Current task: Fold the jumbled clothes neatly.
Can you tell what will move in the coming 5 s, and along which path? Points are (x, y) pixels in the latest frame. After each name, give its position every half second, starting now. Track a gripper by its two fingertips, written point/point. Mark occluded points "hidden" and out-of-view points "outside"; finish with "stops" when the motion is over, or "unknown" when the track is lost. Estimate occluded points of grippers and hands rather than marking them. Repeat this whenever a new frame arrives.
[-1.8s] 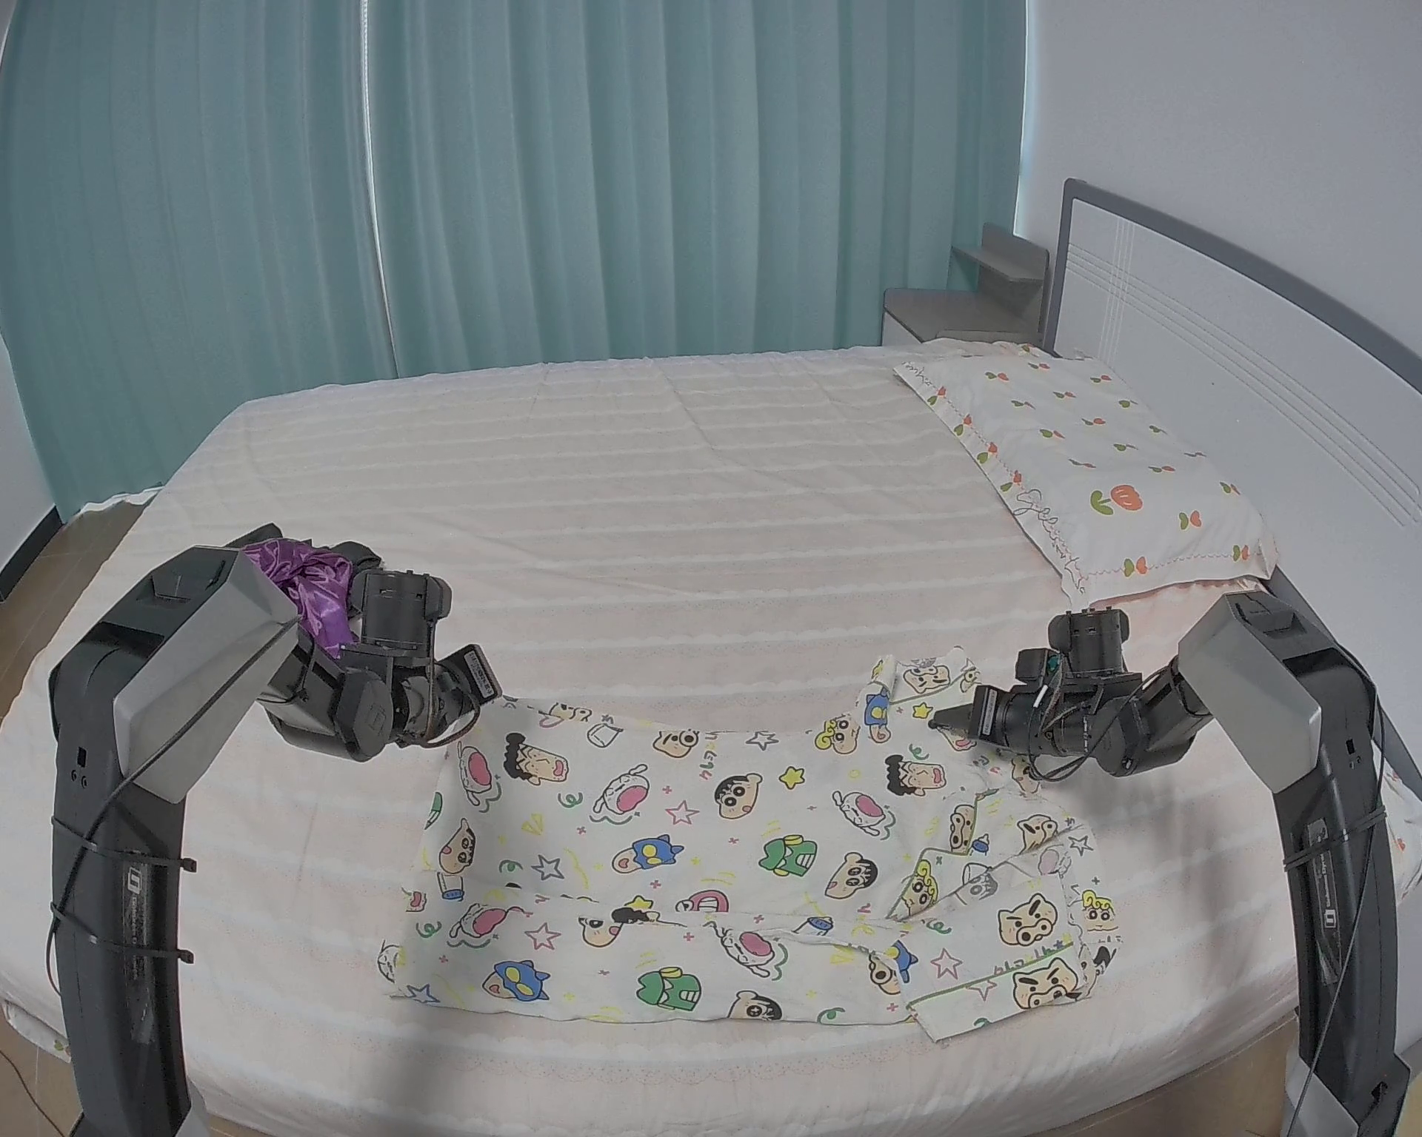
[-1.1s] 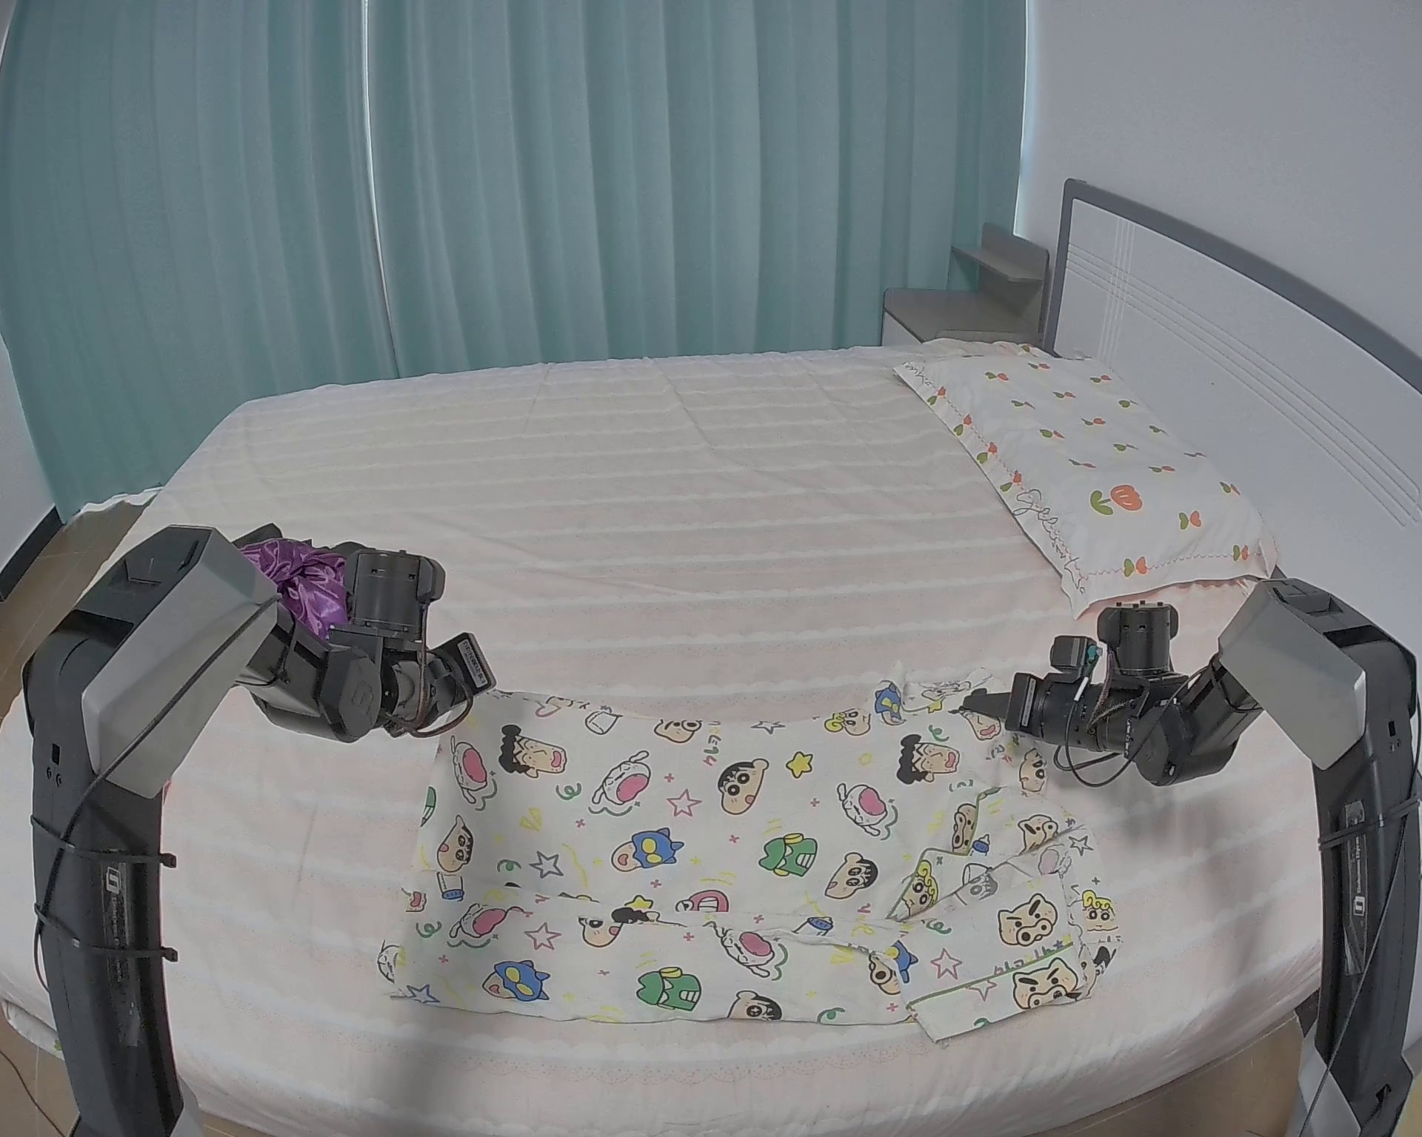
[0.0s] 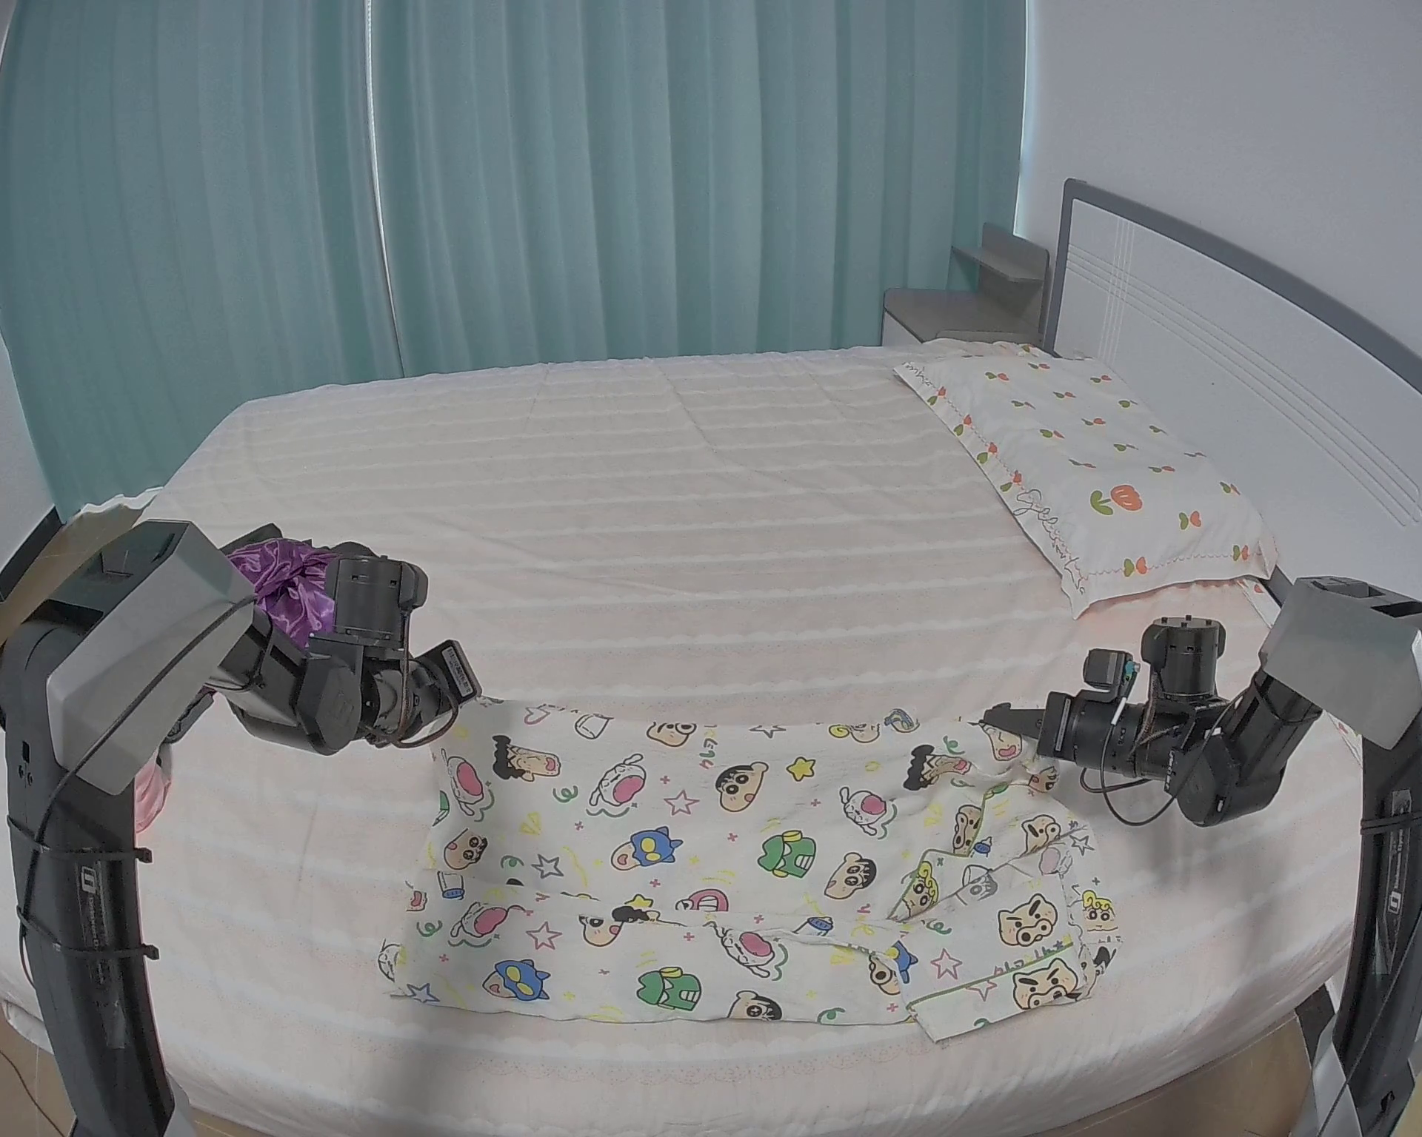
white cartoon-print pajama shirt: (747, 870) (747, 893) (747, 904) stops
robot's left gripper: (444, 700)/(448, 697) (440, 759)/(444, 757) (444, 814)/(449, 812) (422, 863)/(484, 830) (399, 874)/(457, 804) (371, 862)/(403, 771) stops
robot's right gripper: (991, 718)/(992, 718) (1004, 777)/(1006, 777) (1018, 845)/(1020, 844) (995, 887)/(1045, 880) (1054, 846)/(1108, 849) (1051, 790)/(1102, 799) (952, 830)/(1014, 835) (956, 849)/(1023, 855) (933, 788)/(1000, 796) (858, 816)/(930, 819) (829, 837)/(903, 837)

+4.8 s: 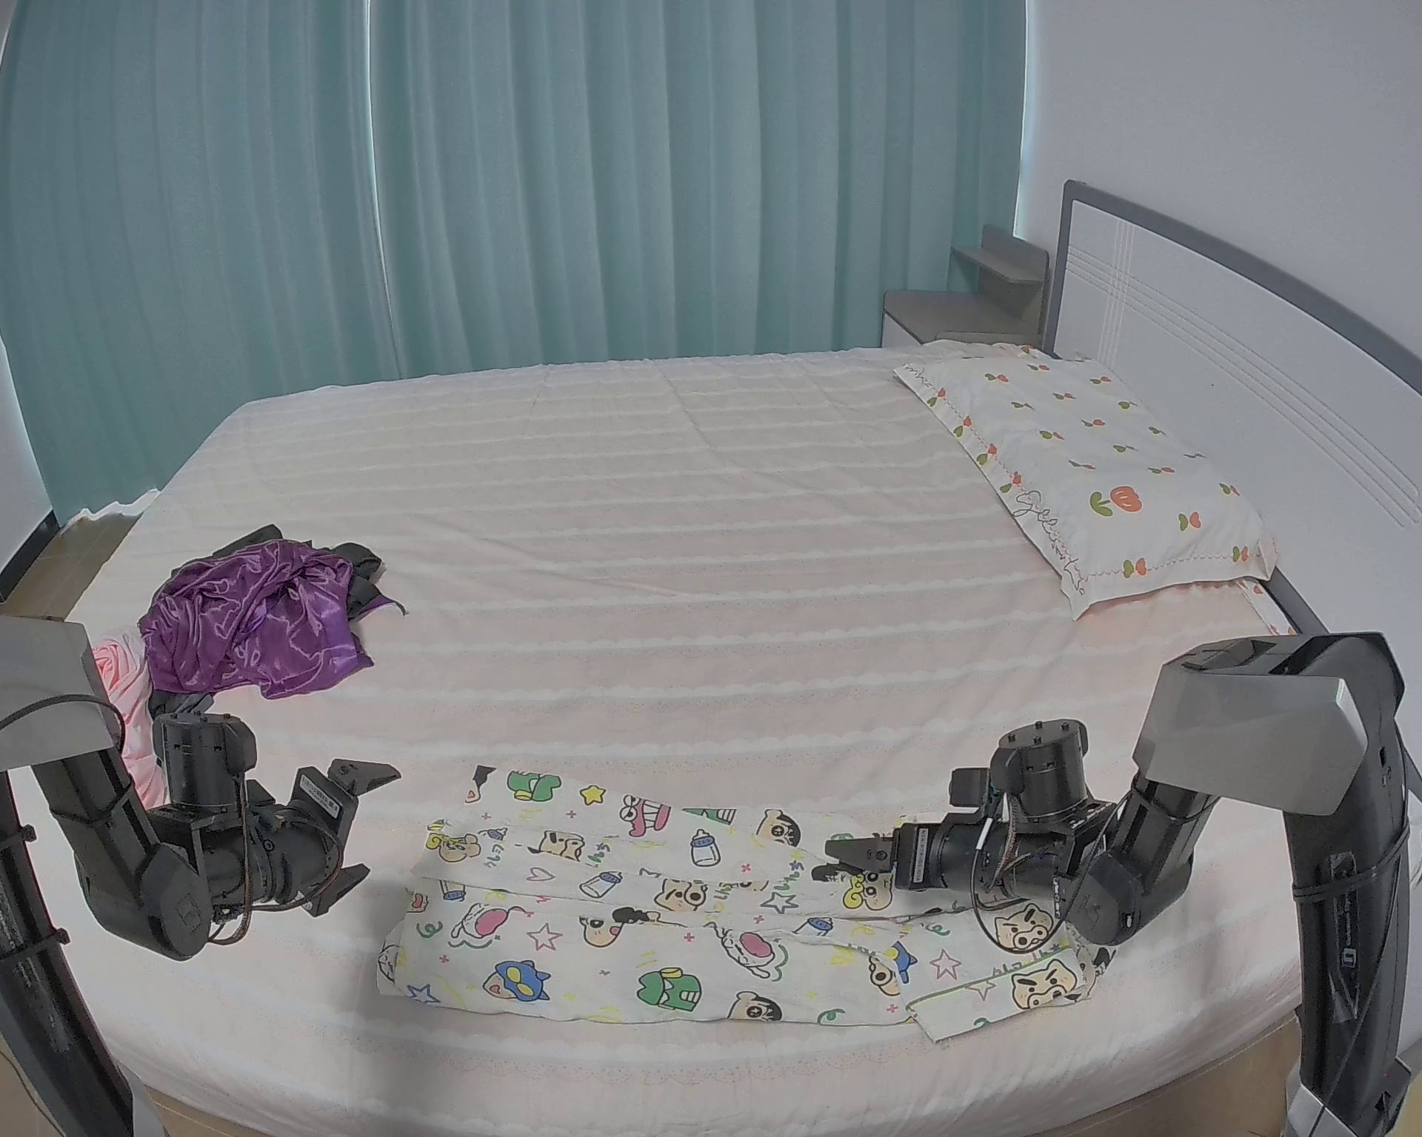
robot's left gripper: (365, 867)/(394, 777) (369, 860)/(399, 771) (399, 819)/(460, 749) (449, 812)/(531, 783) (447, 836)/(529, 814) (443, 833)/(525, 812) (480, 829)/(483, 828) (466, 779)/(470, 777) (473, 725)/(477, 724) (469, 689)/(473, 688) (455, 738)/(459, 737)
robot's right gripper: (828, 846)/(901, 844) (887, 798)/(961, 809) (1011, 755)/(1069, 791) (1020, 799)/(1074, 837) (1010, 822)/(1066, 858) (1006, 832)/(1063, 867) (1004, 834)/(1062, 870) stops

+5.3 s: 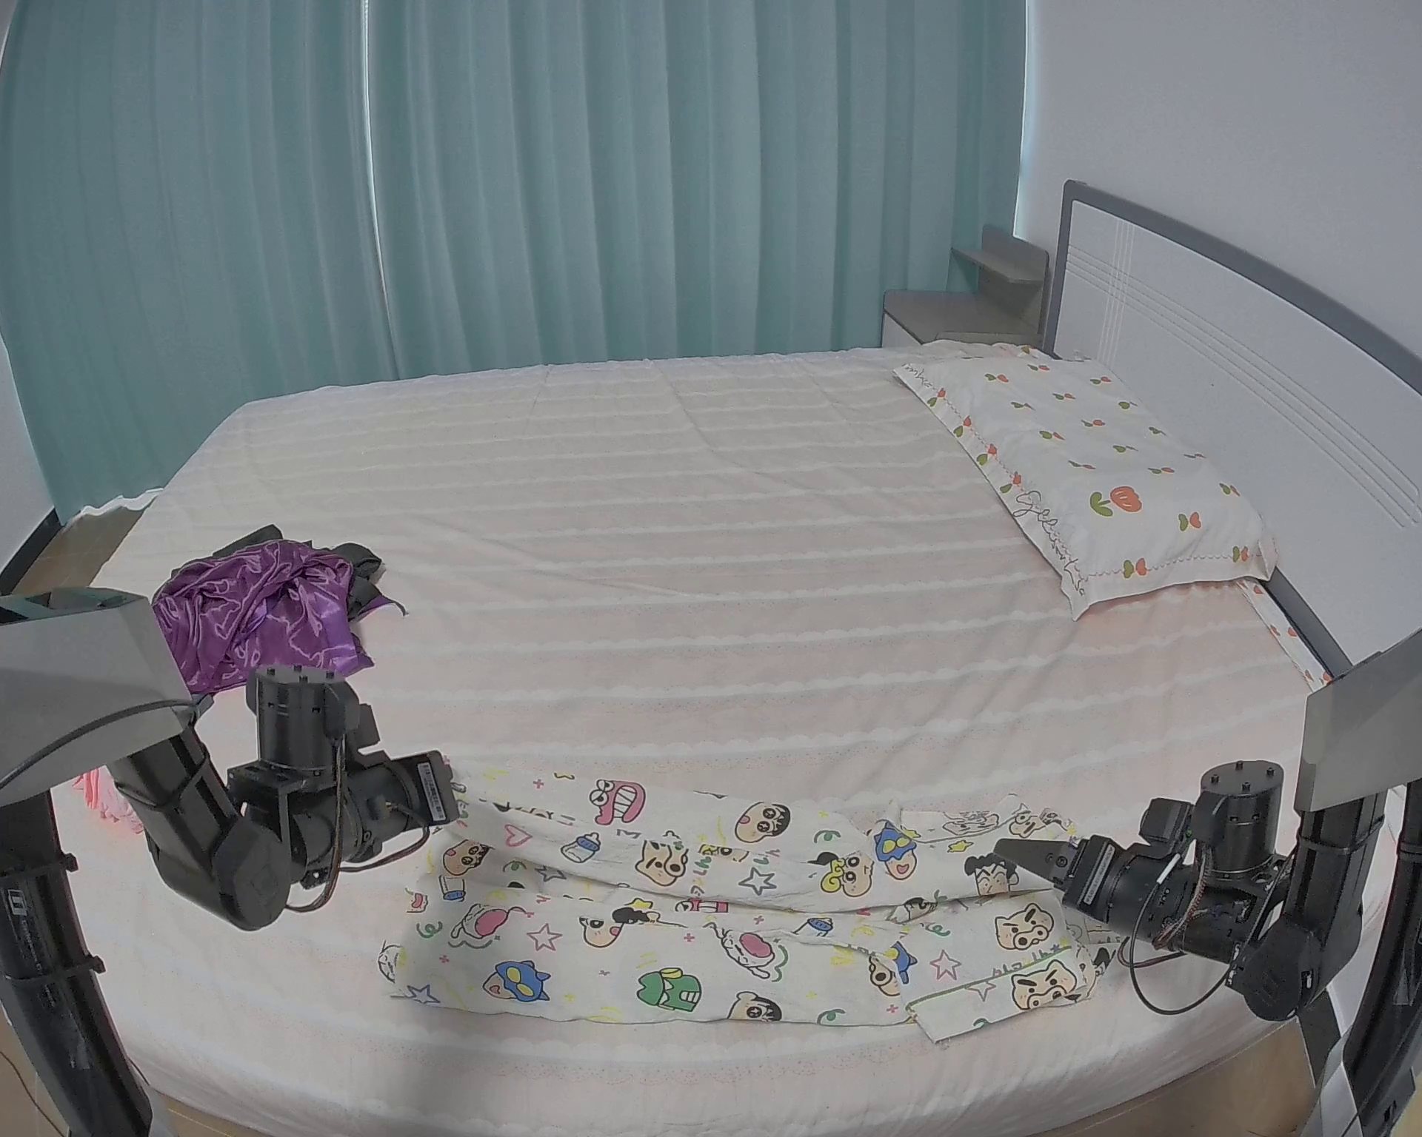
white cartoon-print pajama shirt: (742, 906) (747, 913) (747, 913) (747, 913) (744, 913) (722, 911) (649, 903) (515, 880) (474, 872) (500, 877) (537, 891)
robot's left gripper: (441, 779)/(445, 778) (438, 872)/(443, 871) (378, 896)/(463, 881) (407, 888)/(488, 875) (455, 885)/(465, 883) (411, 846)/(416, 845) (310, 812)/(314, 810) (159, 706)/(163, 703) (179, 694)/(184, 692) (390, 728)/(397, 726) (590, 800)/(597, 798)

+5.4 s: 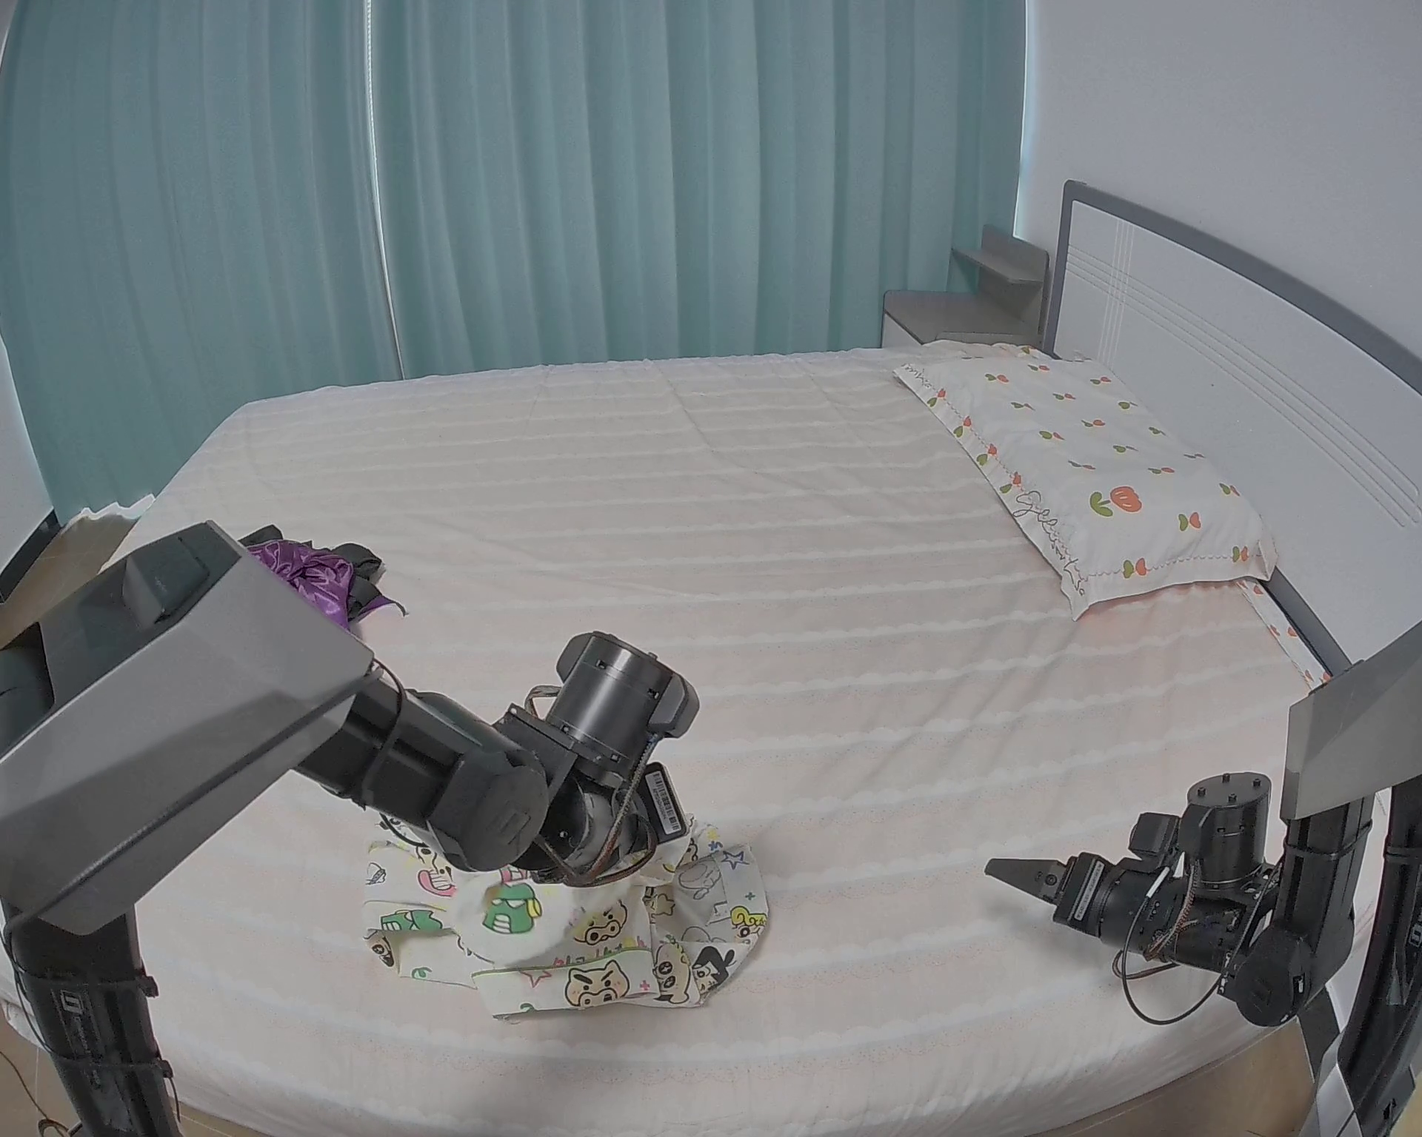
white cartoon-print pajama shirt: (567, 902) (567, 889) (567, 876) (573, 866) (604, 866) (707, 866) (778, 870) (807, 875) (807, 875) (812, 875) (820, 875)
robot's left gripper: (587, 846)/(668, 819) (549, 888)/(656, 840) (480, 908)/(556, 821) (416, 877)/(455, 775) (391, 860)/(422, 757) (389, 863)/(419, 762) (405, 886)/(434, 786) (413, 894)/(441, 798) (416, 903)/(444, 808) stops
robot's right gripper: (992, 865)/(1053, 895) (992, 867)/(1053, 897) (990, 869)/(1052, 899) (989, 871)/(1051, 901) (985, 869)/(1047, 897) (982, 830)/(1043, 858) (826, 818)/(901, 832) (747, 877)/(833, 873) (801, 881)/(812, 879) (839, 866)/(843, 866) (873, 854)/(877, 854)

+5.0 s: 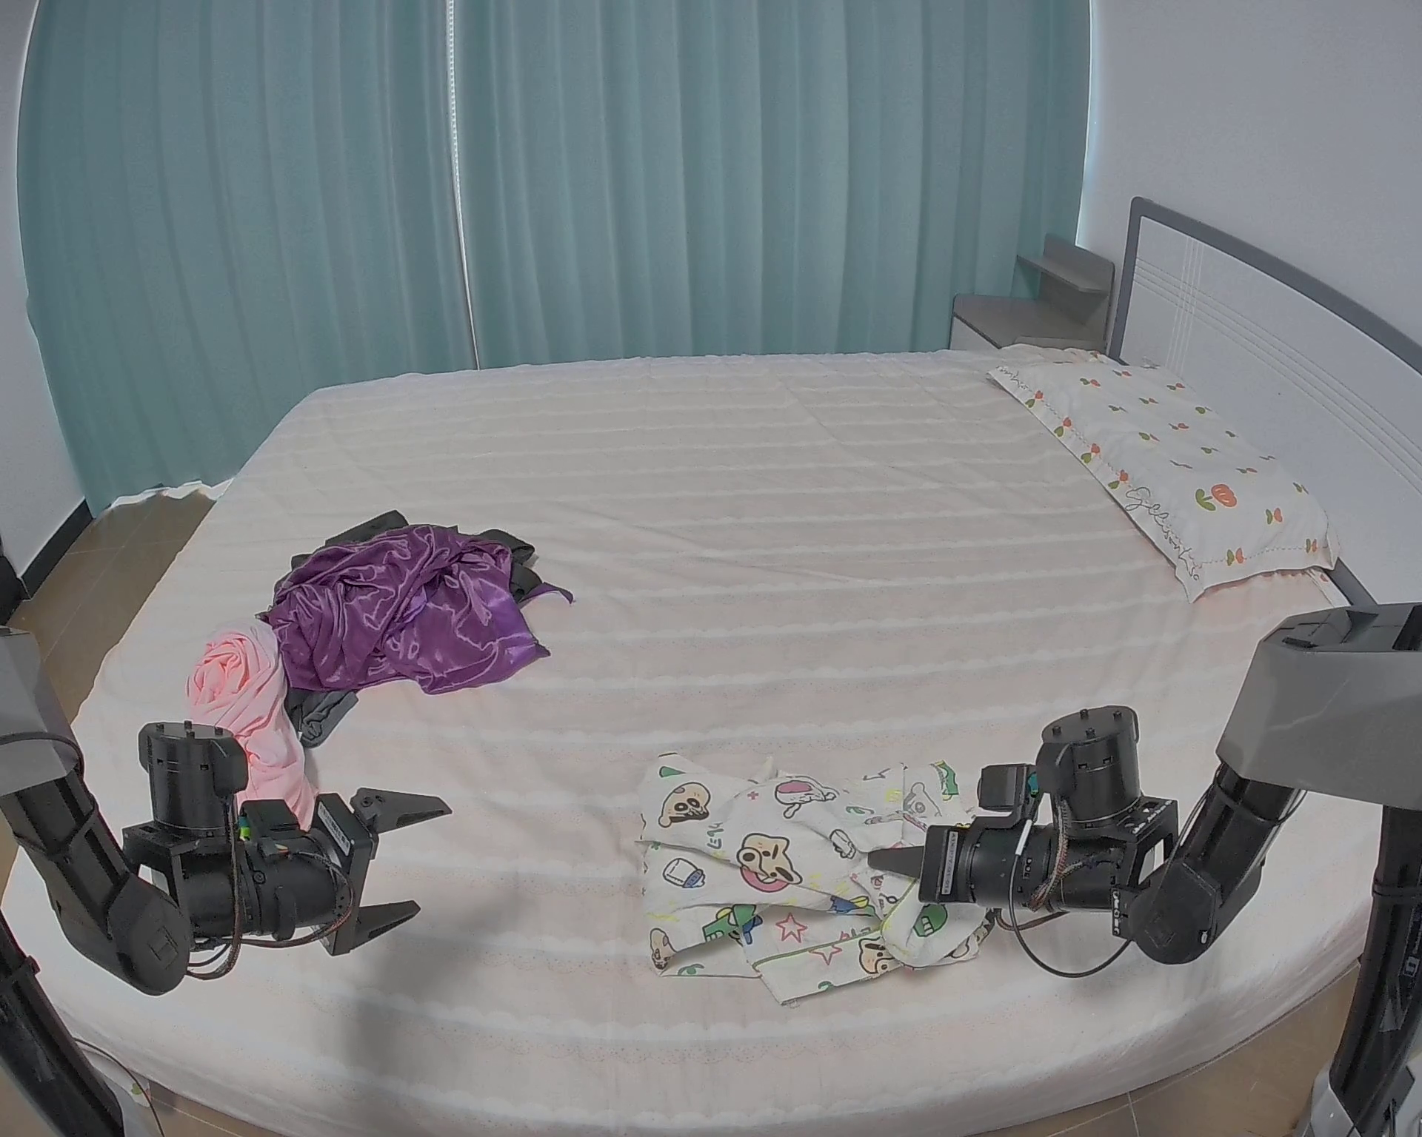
robot's right gripper: (873, 854)/(877, 854) (872, 866)/(876, 867) (832, 851)/(903, 861) (799, 842)/(868, 859) (835, 862)/(838, 863) (896, 822)/(898, 823) (937, 786)/(940, 788) (951, 716)/(953, 718) (940, 720)/(943, 722) (921, 704)/(977, 750) (859, 728)/(921, 768)

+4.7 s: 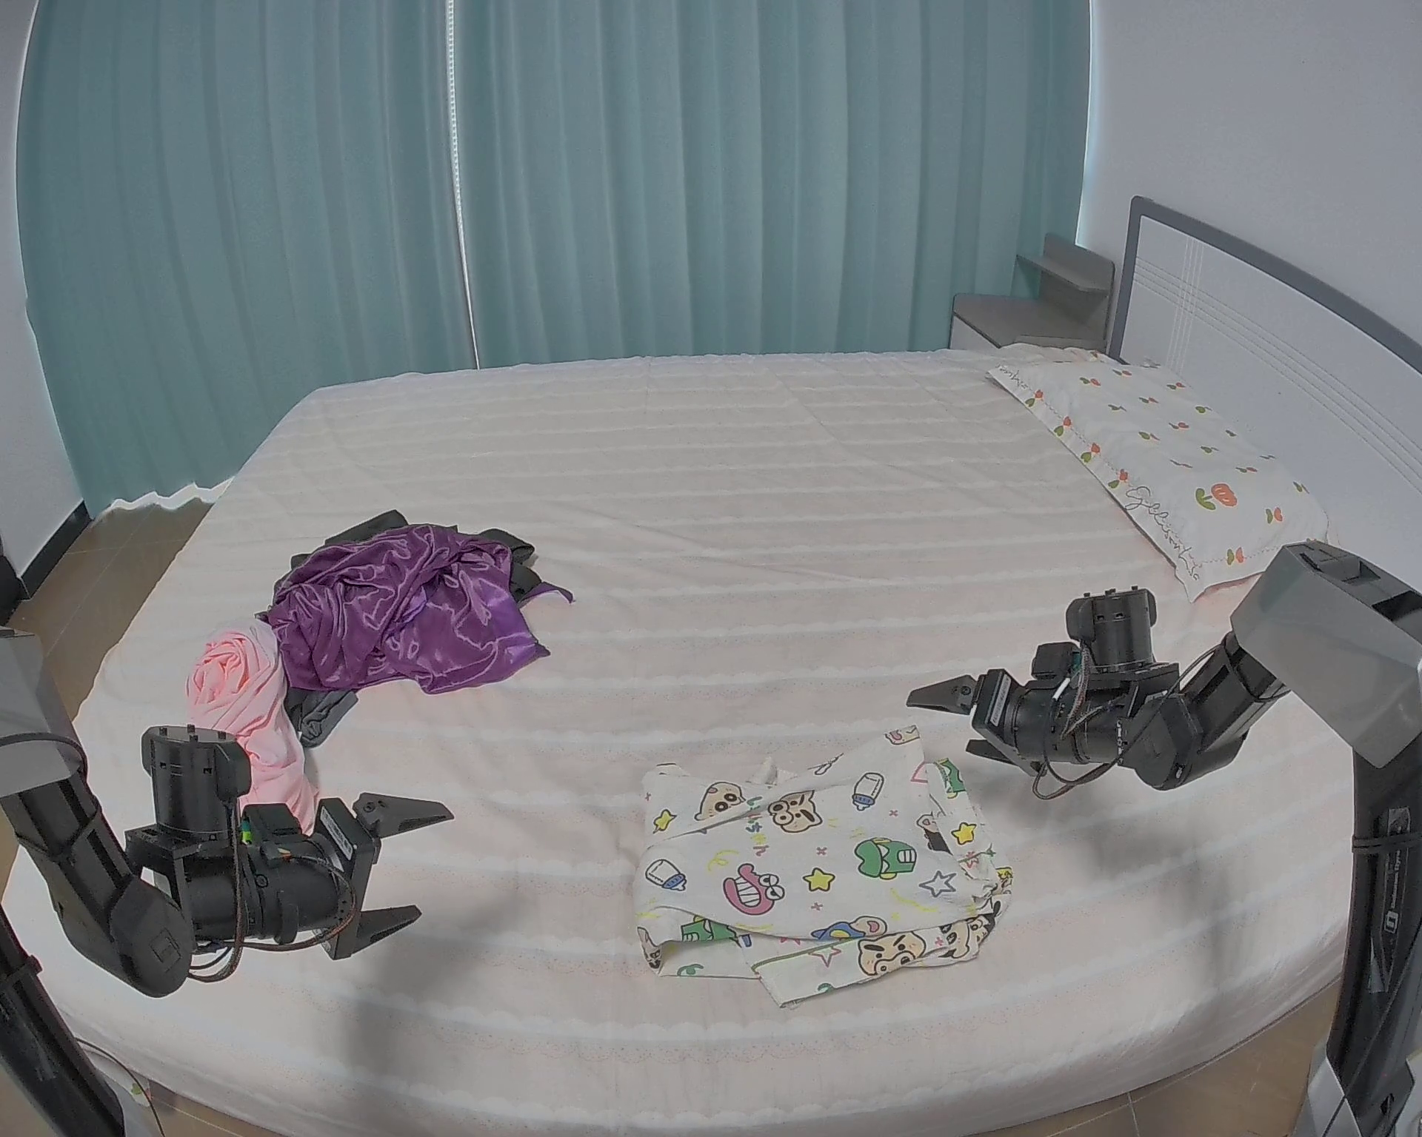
robot's right gripper: (904, 701)/(962, 746) (862, 744)/(900, 766) (915, 742)/(918, 744) (894, 718)/(953, 754) (928, 806)/(993, 833) (907, 886)/(953, 892) (951, 899)/(954, 899) (981, 902)/(984, 902) (1003, 891)/(1006, 892) (1017, 879)/(1019, 880) (1003, 906)/(1011, 906)

